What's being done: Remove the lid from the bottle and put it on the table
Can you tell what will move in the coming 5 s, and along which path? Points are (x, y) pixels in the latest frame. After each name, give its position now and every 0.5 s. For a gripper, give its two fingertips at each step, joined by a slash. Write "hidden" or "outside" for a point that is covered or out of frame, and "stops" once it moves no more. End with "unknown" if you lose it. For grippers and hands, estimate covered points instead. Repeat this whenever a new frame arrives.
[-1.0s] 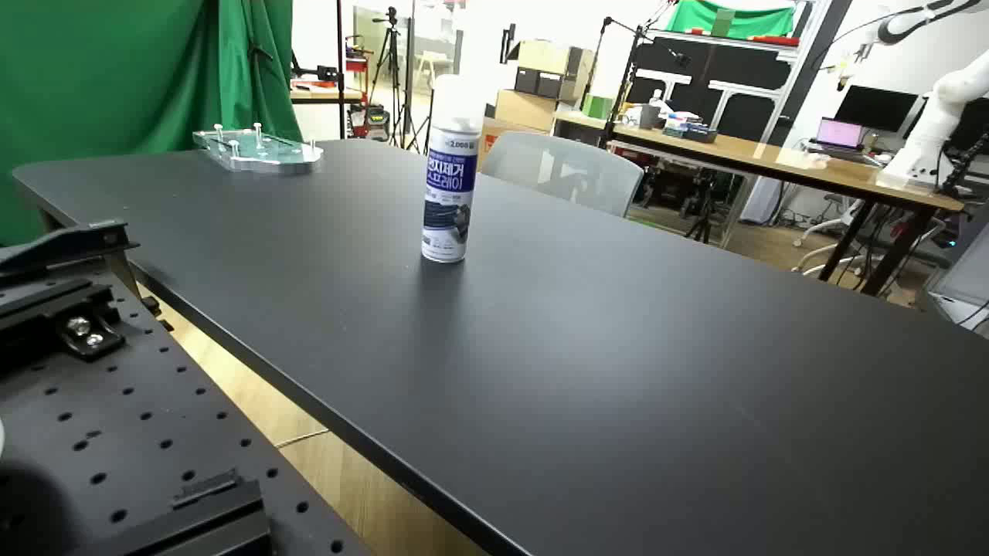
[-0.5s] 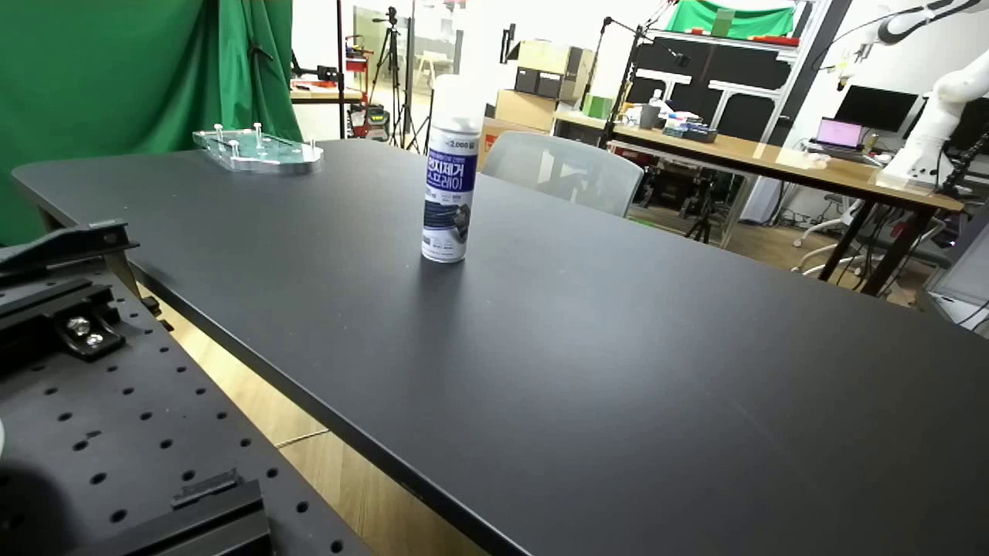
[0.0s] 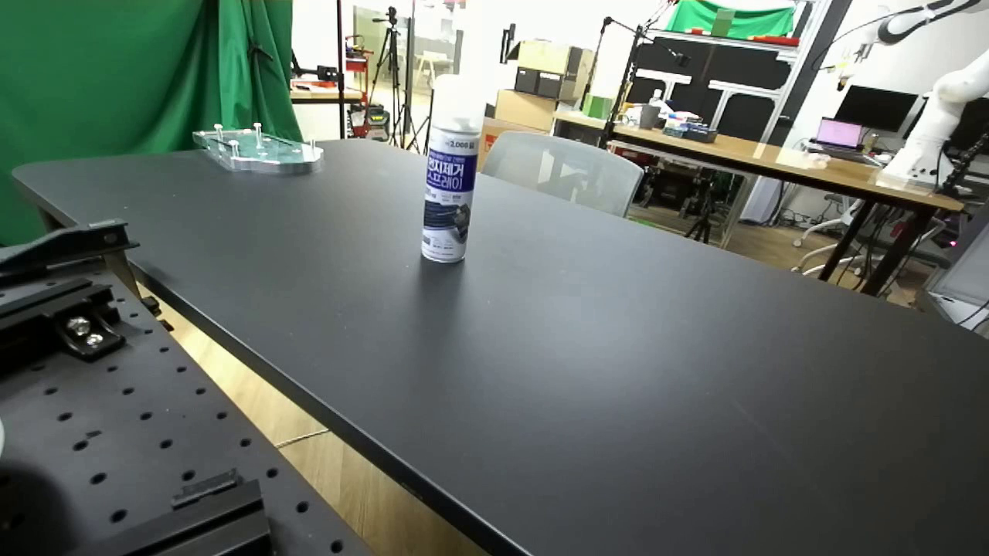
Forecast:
gripper: outside outside outside (529, 33)/(444, 21) (526, 57)/(452, 51) (517, 64)/(448, 57) (504, 77)/(439, 66) (504, 77)/(440, 66) (503, 79)/(439, 69) (495, 92)/(431, 79) (479, 110)/(432, 98)

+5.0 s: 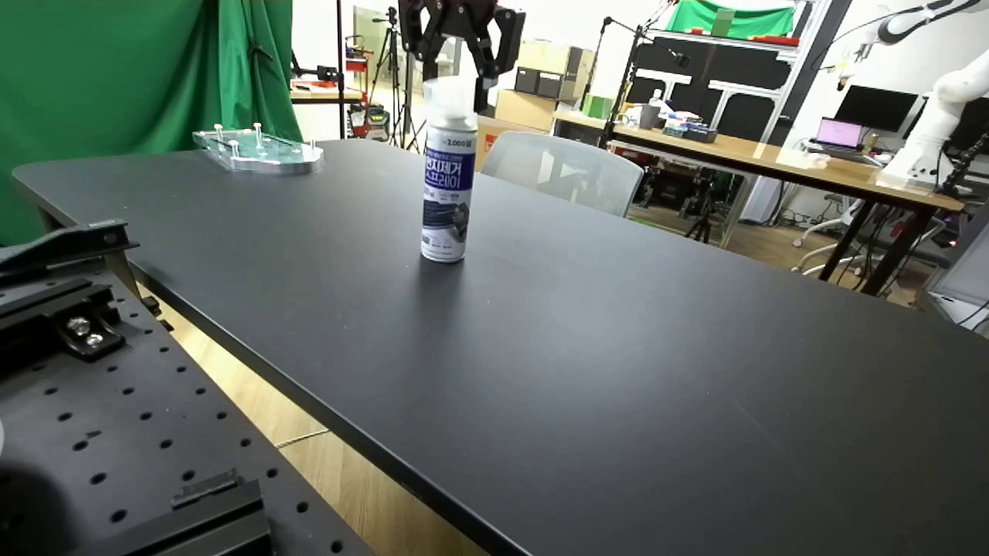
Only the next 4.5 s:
translucent white plastic lid: (451, 102) (451, 96) (457, 80) (482, 81) (520, 124) (535, 188) (533, 240) (531, 280) (532, 290) (532, 290)
gripper: (479, 110)/(432, 98) (477, 105)/(435, 93) (481, 78)/(437, 66) (513, 81)/(468, 69) (552, 127)/(507, 112) (572, 196)/(530, 177) (558, 246)/(521, 222) (556, 294)/(521, 266) (579, 303)/(525, 263) (603, 224)/(541, 196)

